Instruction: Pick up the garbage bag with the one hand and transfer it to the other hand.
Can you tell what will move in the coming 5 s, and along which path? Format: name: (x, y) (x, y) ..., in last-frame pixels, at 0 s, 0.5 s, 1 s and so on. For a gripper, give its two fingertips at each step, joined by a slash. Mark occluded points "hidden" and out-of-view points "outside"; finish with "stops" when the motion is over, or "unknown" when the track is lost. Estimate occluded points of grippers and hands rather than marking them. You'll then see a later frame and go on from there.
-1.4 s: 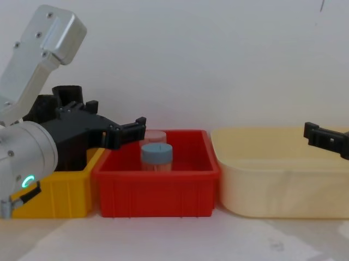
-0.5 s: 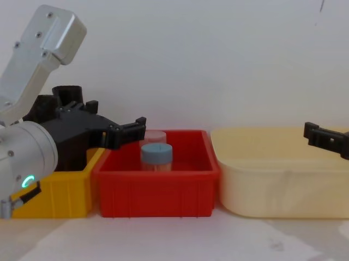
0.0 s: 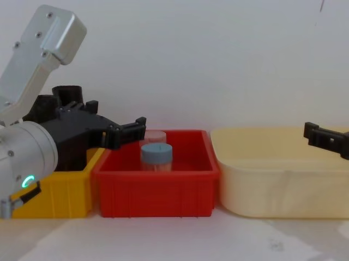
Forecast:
left gripper: (143, 132)/(143, 122) (143, 132)/(143, 122) (143, 132)/(143, 122) (145, 125)/(145, 116) (151, 92)/(153, 85) (147, 54)/(151, 51) (97, 29)/(99, 28) (53, 36)/(56, 35) (49, 62)/(52, 62) (49, 86)/(54, 86) (37, 97)/(44, 96)
right gripper: (311, 137)/(306, 129) (311, 137)/(306, 129) (311, 137)/(306, 129) (306, 132)/(301, 125) (284, 108)/(278, 104) (261, 81)/(255, 80) (242, 59)/(235, 60) (222, 46)/(215, 47) (213, 50)/(207, 51) (211, 54)/(205, 55) (211, 56)/(206, 57)

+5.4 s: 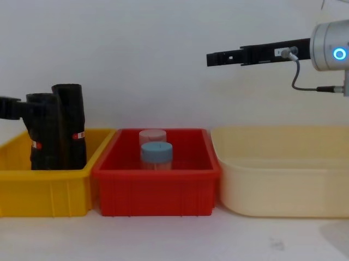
left gripper: (42, 111)/(50, 109) (58, 118)/(65, 115) (61, 114)/(68, 112) (63, 111)/(69, 109) (59, 109)/(63, 107) (55, 108)/(58, 106) stops
right gripper: (213, 59)/(208, 60) (217, 62)/(212, 63) (216, 66)/(211, 67) (211, 72)/(206, 73) (191, 85)/(187, 85) (171, 98)/(167, 98) (165, 117)/(161, 117) (159, 136)/(156, 135) (153, 147)/(151, 145) (148, 153)/(148, 148) (144, 157)/(148, 148)

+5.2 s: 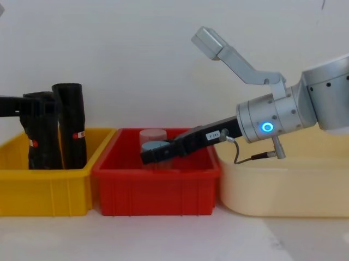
black garbage bag roll: (44, 141) (44, 141) (46, 139) (59, 85) (87, 53) (135, 51) (175, 51) (201, 51) (214, 50) (216, 50) (216, 50)
toothpick jar with blue lid: (156, 169) (155, 169) (154, 166) (173, 122) (203, 88) (252, 73) (284, 85) (293, 140) (294, 162) stops
left gripper: (55, 108)/(57, 105) (55, 108)/(57, 105) (56, 105)/(58, 103) (66, 49)/(70, 48) (92, 13)/(95, 14) (144, 10)/(143, 11) (185, 7)/(182, 9) (212, 5)/(208, 7) (225, 3)/(221, 6) (228, 3)/(223, 6) (228, 3)/(224, 6)
right gripper: (143, 158)/(147, 148) (142, 157)/(144, 151) (142, 154)/(145, 148) (162, 108)/(164, 103) (193, 74)/(194, 70) (243, 59)/(241, 56) (280, 52)/(276, 49) (301, 57)/(295, 54) (301, 55)/(292, 53) (276, 53)/(268, 50) (244, 55)/(239, 49)

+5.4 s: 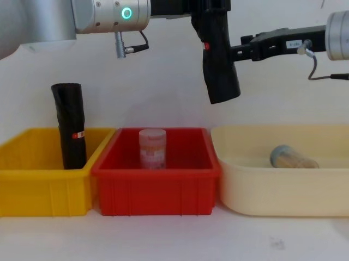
black garbage bag roll: (217, 50) (217, 50) (217, 50) (216, 50) (215, 50) (214, 50) (225, 46) (266, 39) (313, 39) (348, 156) (348, 168)
toothpick jar with blue lid: (294, 161) (294, 161) (294, 161) (294, 161) (294, 161) (294, 161) (294, 161) (294, 161) (294, 161) (287, 162) (294, 162)
left gripper: (229, 3)/(225, 6) (229, 3)/(225, 6) (229, 3)/(225, 6) (231, 3)/(224, 6) (233, 3)/(224, 7) (236, 2)/(223, 7) (240, 2)/(221, 9) stops
right gripper: (219, 55)/(215, 48) (206, 57)/(205, 50) (197, 59)/(203, 51) (194, 60)/(203, 52) (194, 59)/(203, 53) (195, 59)/(202, 54) (207, 54)/(213, 51) (248, 47)/(253, 44) (295, 48)/(297, 45) (315, 50)/(310, 49) (320, 51)/(314, 50)

